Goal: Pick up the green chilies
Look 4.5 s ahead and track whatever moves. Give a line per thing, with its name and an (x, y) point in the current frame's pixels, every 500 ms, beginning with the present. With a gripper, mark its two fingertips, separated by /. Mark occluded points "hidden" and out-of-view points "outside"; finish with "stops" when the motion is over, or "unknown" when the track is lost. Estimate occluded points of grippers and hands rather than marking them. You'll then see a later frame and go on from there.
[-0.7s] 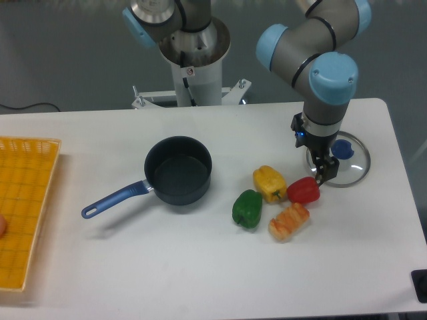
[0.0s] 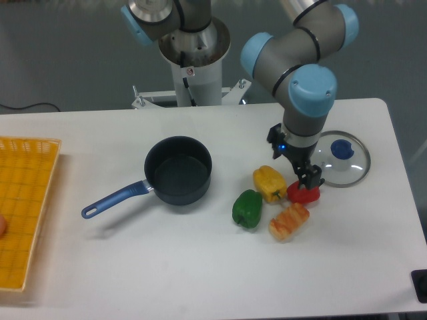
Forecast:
green bell pepper: (248, 209) (248, 209) (248, 209) (248, 209) (248, 209) (248, 210) (250, 211) (259, 212) (281, 196) (296, 186)
gripper: (299, 187)/(277, 159) (289, 188)/(260, 166) (280, 191)/(248, 174) (268, 208)/(236, 193) (267, 213)/(235, 198) (264, 217)/(233, 203) (257, 215)/(240, 207) (266, 216)/(247, 209) (290, 204)/(274, 194) (312, 184)/(297, 172)

